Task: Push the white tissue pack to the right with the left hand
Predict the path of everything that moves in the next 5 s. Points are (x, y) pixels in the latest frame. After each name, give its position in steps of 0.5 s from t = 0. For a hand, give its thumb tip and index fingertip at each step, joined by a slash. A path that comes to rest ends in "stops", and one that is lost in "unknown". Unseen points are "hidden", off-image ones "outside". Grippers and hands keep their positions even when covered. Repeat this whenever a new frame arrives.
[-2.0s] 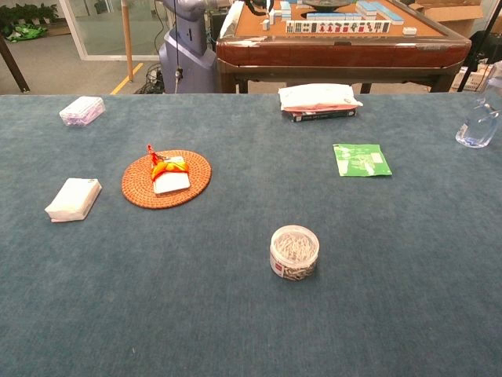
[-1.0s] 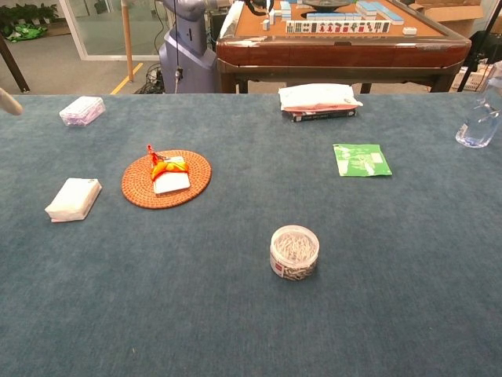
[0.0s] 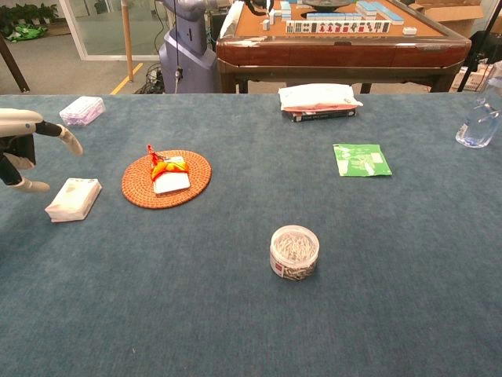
white tissue pack: (74, 200) (74, 200) (73, 203) (67, 217) (58, 243) (56, 253) (56, 253) (56, 253) (56, 253) (81, 247) (102, 239)
left hand: (47, 187)/(80, 152) (46, 196)/(75, 167) (45, 207)/(76, 181) (38, 219)/(71, 192) (21, 243)/(62, 215) (31, 237)/(82, 187) (12, 226)/(69, 152) (4, 243)/(64, 167) (21, 258)/(81, 182) (52, 254)/(110, 180) (78, 247)/(131, 173)

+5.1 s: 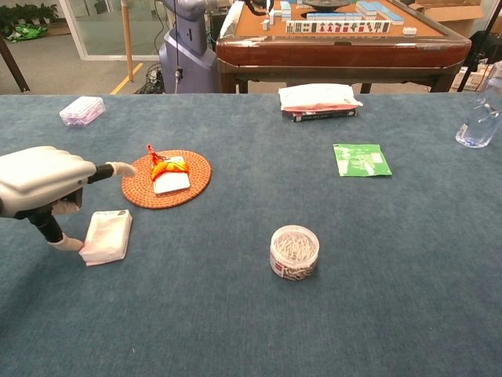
white tissue pack: (107, 237) (122, 233) (134, 227) (138, 225) (138, 225) (139, 225) (144, 225) (167, 224) (186, 223) (204, 222) (219, 218)
left hand: (82, 246)/(135, 172) (108, 245)/(160, 170) (135, 239)/(181, 164) (124, 227)/(167, 153) (91, 213)/(134, 142) (98, 218)/(139, 149) (114, 225)/(157, 157) (138, 226)/(179, 156) (159, 227)/(199, 157) (179, 229)/(219, 158) (198, 227)/(236, 156)

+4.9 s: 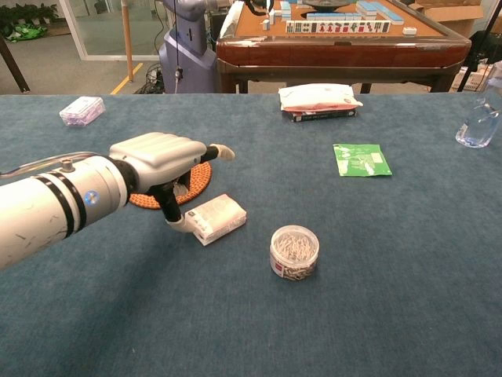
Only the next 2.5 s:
white tissue pack: (216, 219) (230, 214) stops
left hand: (194, 229)/(233, 157) (213, 222)/(250, 149) (155, 203)/(194, 123) (24, 167)/(64, 75) outside outside

